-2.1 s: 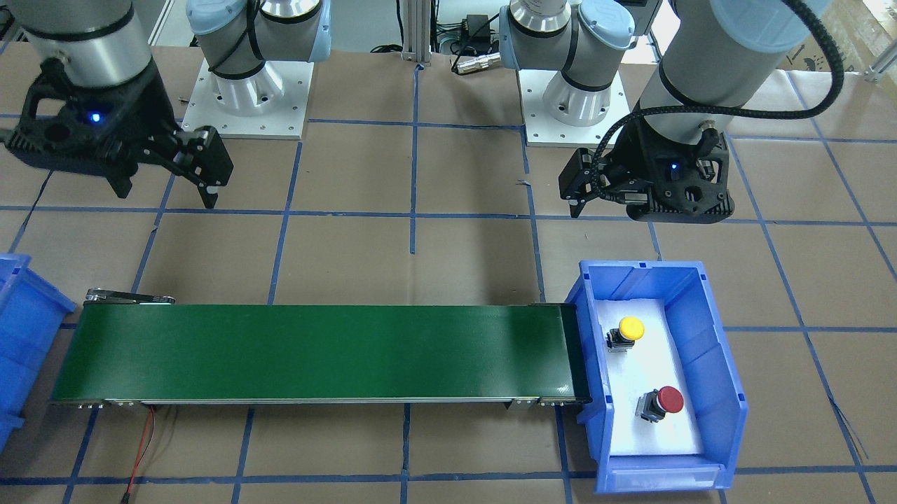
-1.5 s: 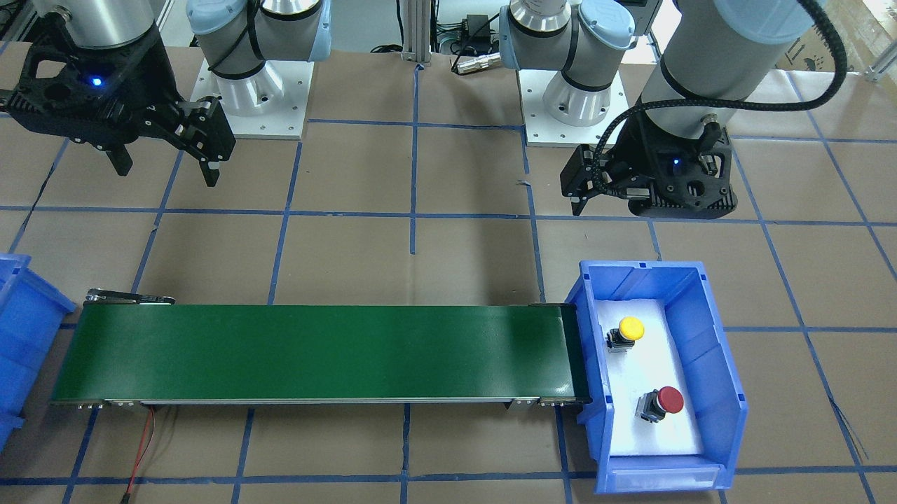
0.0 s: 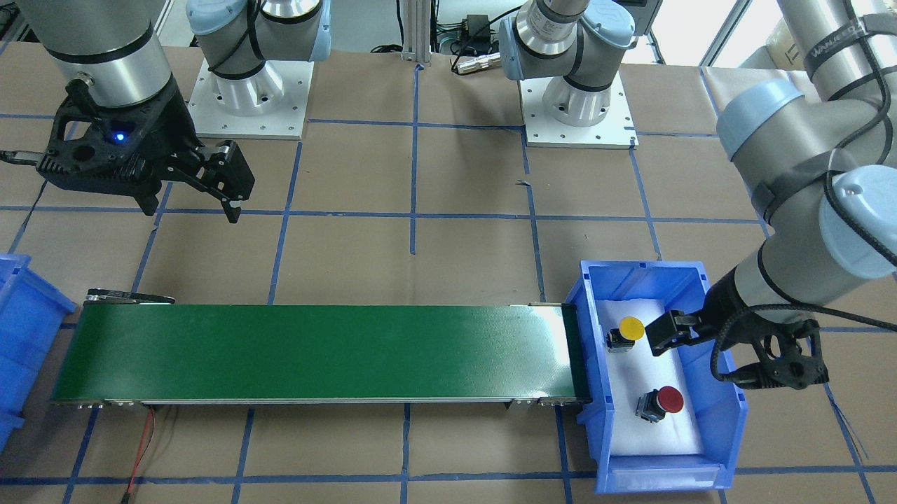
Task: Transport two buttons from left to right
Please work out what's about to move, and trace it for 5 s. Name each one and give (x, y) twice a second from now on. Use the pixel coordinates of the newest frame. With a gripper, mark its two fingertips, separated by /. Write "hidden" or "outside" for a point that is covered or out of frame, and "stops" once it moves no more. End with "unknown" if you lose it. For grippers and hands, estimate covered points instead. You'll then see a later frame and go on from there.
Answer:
red push button: (660, 403) (660, 403) (660, 403) (660, 403) (665, 400) (672, 396) (628, 368) (559, 339) (529, 341) (516, 345) (510, 346)
robot's left gripper: (714, 343)/(654, 348) (706, 395)/(648, 399) (689, 401)/(633, 395) (682, 401)/(632, 394) (669, 404)/(645, 400) (679, 406)/(654, 402) (663, 363)/(635, 356) (565, 330)/(542, 316) (539, 348)/(523, 329) (524, 353)/(513, 333) (520, 359)/(501, 323)
robot's right gripper: (234, 216)/(158, 209) (236, 219)/(160, 212) (242, 215)/(167, 209) (251, 217)/(176, 212) (252, 219)/(178, 213) (251, 222)/(177, 216) (254, 221)/(180, 216) (254, 226)/(179, 220) (248, 227)/(173, 224) stops

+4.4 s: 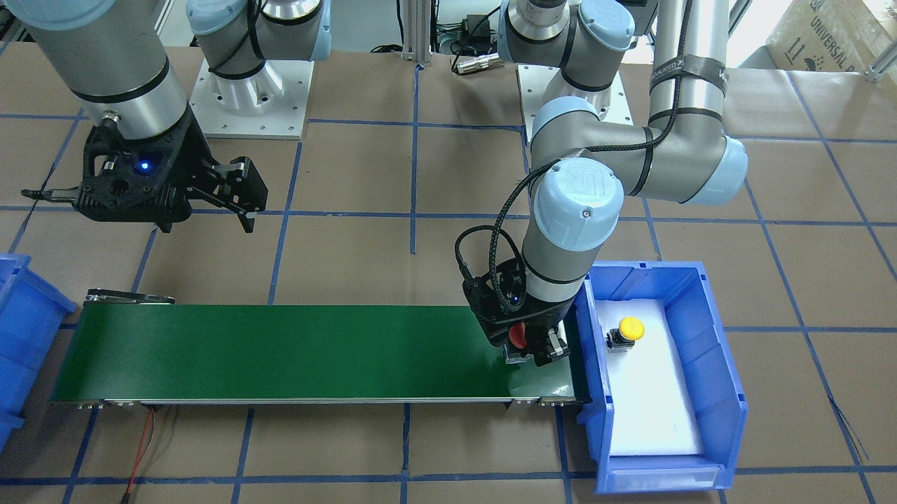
red push button: (517, 344) (511, 346) (505, 348) (497, 349) (488, 349) (480, 349) (472, 349) (464, 349) (456, 349) (448, 349) (440, 349)
yellow push button: (625, 333) (625, 333) (625, 333) (625, 333) (625, 333) (625, 333) (625, 333) (625, 333) (628, 337) (633, 345) (588, 341)
robot's left gripper: (525, 353)/(513, 333) (518, 357)/(503, 328) (545, 359)/(512, 308) (645, 359)/(587, 323) (711, 344)/(649, 335) (679, 327)/(627, 331) (656, 323)/(609, 333) (642, 328)/(610, 336) (646, 336)/(626, 341) (662, 343)/(640, 348) (595, 334)/(569, 335)
robot's right gripper: (249, 227)/(174, 226) (252, 228)/(177, 228) (252, 229)/(176, 232) (231, 233)/(155, 244) (162, 238)/(87, 268) (163, 239)/(102, 284) (163, 268)/(112, 320) (168, 292)/(126, 347) (168, 297)/(132, 353) stops

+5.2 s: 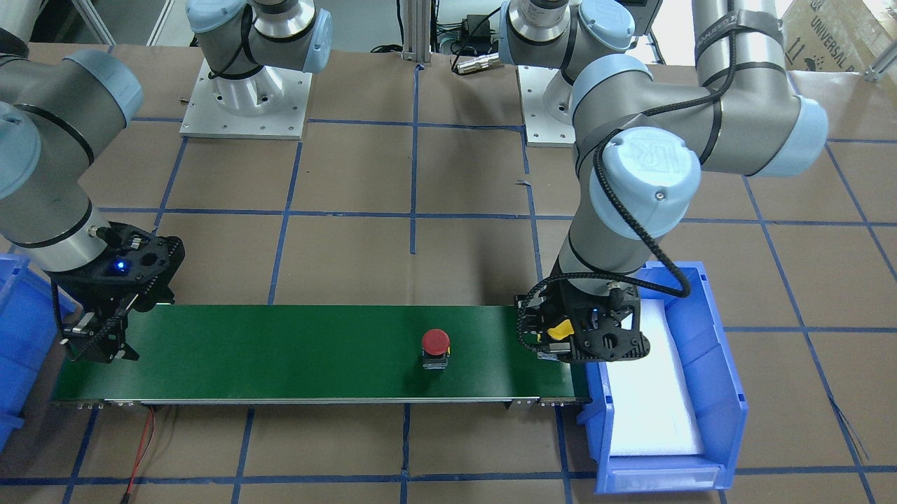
red push button: (436, 349) (427, 349) (418, 349) (409, 349) (399, 349) (390, 349) (381, 349) (373, 349) (363, 349) (354, 349) (345, 349)
yellow push button: (556, 337) (539, 342) (521, 348) (508, 350) (498, 349) (488, 349) (479, 349) (471, 349) (461, 349) (452, 349) (443, 349)
robot's left gripper: (566, 335)/(540, 336) (528, 350)/(503, 351) (523, 348)/(499, 349) (526, 347)/(494, 349) (562, 342)/(502, 347) (633, 283)/(570, 289) (642, 238)/(577, 243) (656, 220)/(589, 225) (659, 217)/(591, 222) (651, 217)/(585, 222) (650, 213)/(584, 218)
robot's right gripper: (167, 299)/(133, 355) (176, 305)/(138, 358) (183, 298)/(152, 352) (176, 307)/(153, 364) (178, 314)/(158, 371) (178, 315)/(157, 372) (170, 321)/(148, 379) stops

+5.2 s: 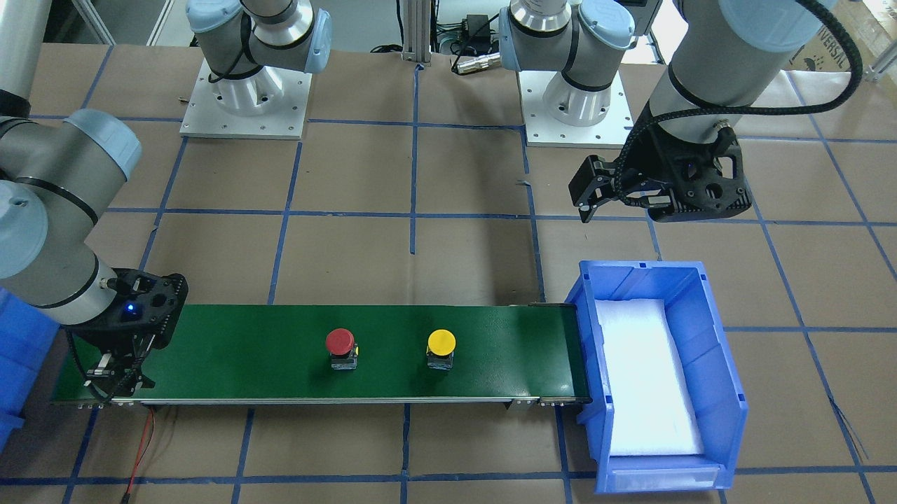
red push button: (342, 349) (333, 349) (325, 349) (316, 349) (307, 349) (297, 349) (288, 349) (278, 349) (267, 349) (257, 349) (247, 349)
yellow push button: (440, 349) (432, 349) (424, 349) (415, 349) (407, 349) (398, 349) (389, 349) (378, 349) (368, 349) (358, 349) (348, 349)

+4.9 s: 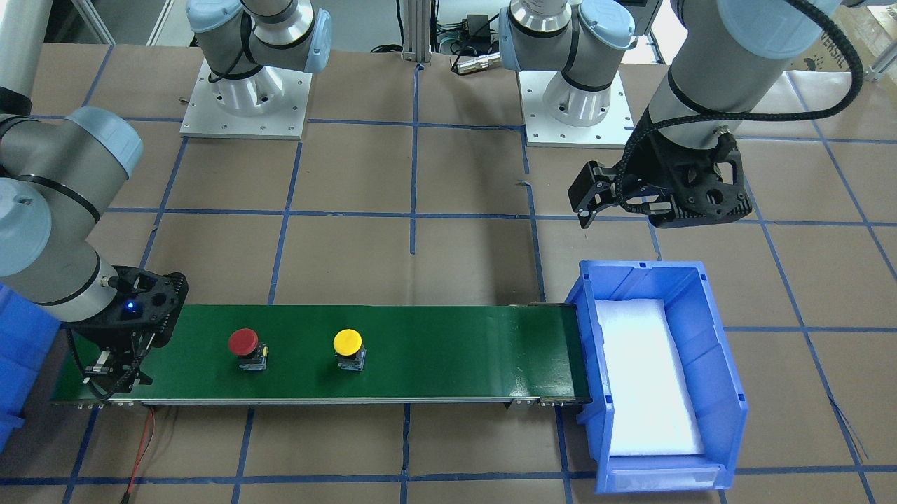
red push button: (248, 349) (238, 349) (228, 349) (217, 349) (208, 349) (198, 349) (188, 349) (178, 349) (168, 349) hidden hidden
yellow push button: (349, 349) (339, 349) (330, 349) (320, 349) (310, 349) (299, 349) (290, 349) (280, 349) (270, 349) (260, 349) (251, 349)
robot's right gripper: (168, 322)/(146, 380) (170, 322)/(148, 379) (167, 323)/(145, 380) (172, 322)/(151, 379) (175, 322)/(154, 379) (176, 323)/(156, 379) (175, 323)/(154, 380) (174, 323)/(153, 380) (174, 323)/(154, 380) (170, 340)/(160, 368) (141, 351)/(131, 373)

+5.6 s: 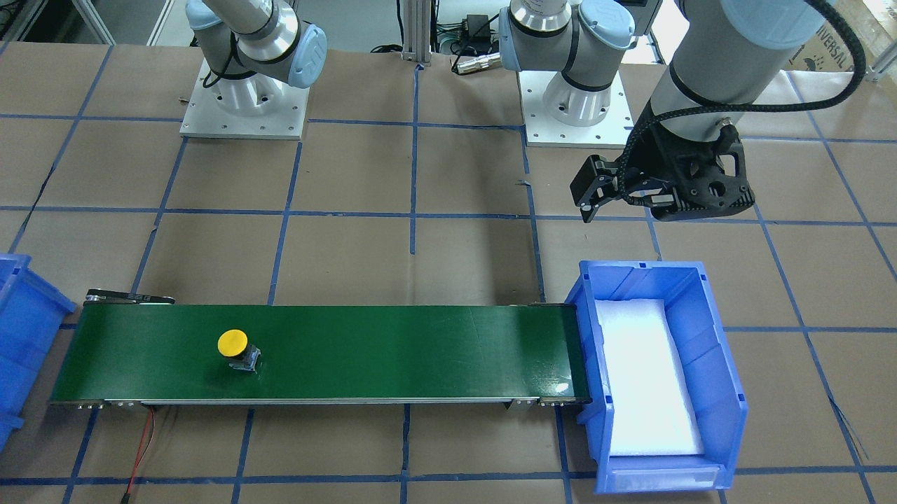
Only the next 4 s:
yellow push button: (238, 350) (229, 350) (219, 350) (210, 350) (200, 350) (190, 350) (180, 350) (171, 350) (162, 350)
robot's right gripper: outside outside outside outside outside outside (77, 349)/(59, 411) (115, 341)/(95, 400) (125, 328)/(104, 384)

